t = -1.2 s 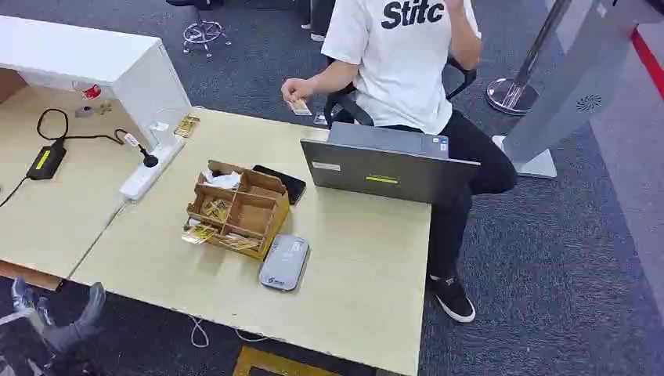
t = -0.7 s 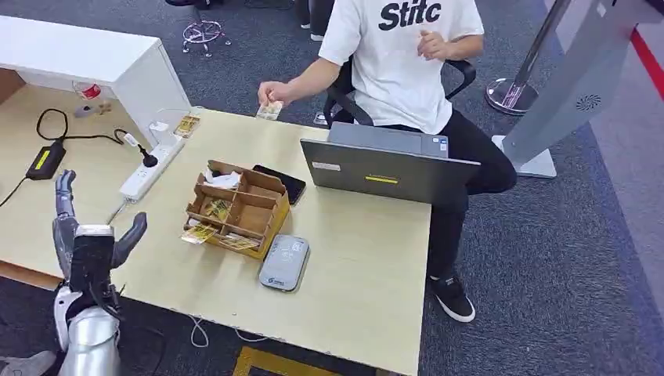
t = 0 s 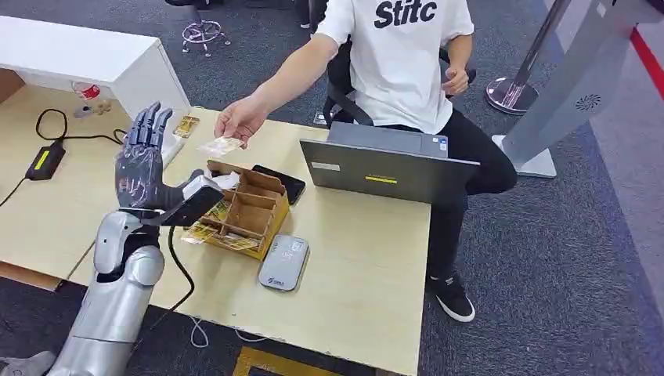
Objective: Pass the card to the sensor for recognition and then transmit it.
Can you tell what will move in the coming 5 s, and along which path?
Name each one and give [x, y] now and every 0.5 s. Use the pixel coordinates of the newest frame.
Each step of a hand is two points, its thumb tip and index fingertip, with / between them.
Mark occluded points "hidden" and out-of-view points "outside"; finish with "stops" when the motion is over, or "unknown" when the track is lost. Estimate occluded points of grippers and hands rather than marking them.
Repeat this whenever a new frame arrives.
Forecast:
small clear plastic card: [220, 146] [203, 150] [215, 157] [248, 191] [274, 218] [286, 242] [289, 246] [274, 232] [237, 190] [218, 174] [228, 206]
cardboard organizer box: [238, 210] [238, 210] [238, 210] [238, 210] [238, 210] [238, 210] [226, 205] stops
robot hand: [199, 173]/[168, 109] [200, 158]/[202, 111] [209, 163]/[211, 148] [244, 196]/[248, 183] [269, 222]/[273, 210] [282, 245]/[285, 232] [284, 249]/[287, 237] [269, 235]/[272, 223] [231, 196]/[233, 183] [211, 178]/[209, 157] [223, 197]/[217, 160]
human hand on the left: [226, 135]/[218, 136] [205, 137]/[200, 138] [246, 126]/[243, 132] [328, 123]/[321, 130] [316, 137]/[299, 139] [276, 160]/[232, 151] [255, 166]/[221, 169] [255, 145]/[231, 158] [233, 151]/[228, 163] [217, 156]/[221, 166] [223, 160]/[223, 171]
human hand on the right: [447, 73]/[443, 87] [441, 75]/[436, 91] [444, 93]/[448, 110] [449, 127]/[469, 139] [448, 134]/[468, 147] stops

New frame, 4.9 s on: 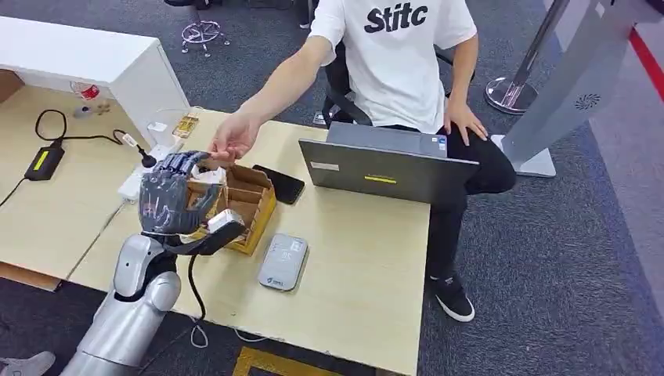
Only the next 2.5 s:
small clear plastic card: [223, 190] [247, 270] [246, 287] [247, 288] [263, 255] [290, 205]
robot hand: [217, 187]/[210, 155] [249, 237]/[245, 183] [258, 253]/[255, 197] [259, 261]/[258, 205] [246, 266]/[250, 211] [226, 271]/[237, 218]
human hand on the left: [214, 153]/[215, 163] [262, 187]/[256, 201] [262, 242]/[260, 262] [263, 255]/[258, 274] [270, 224]/[270, 244] [283, 175]/[290, 196]

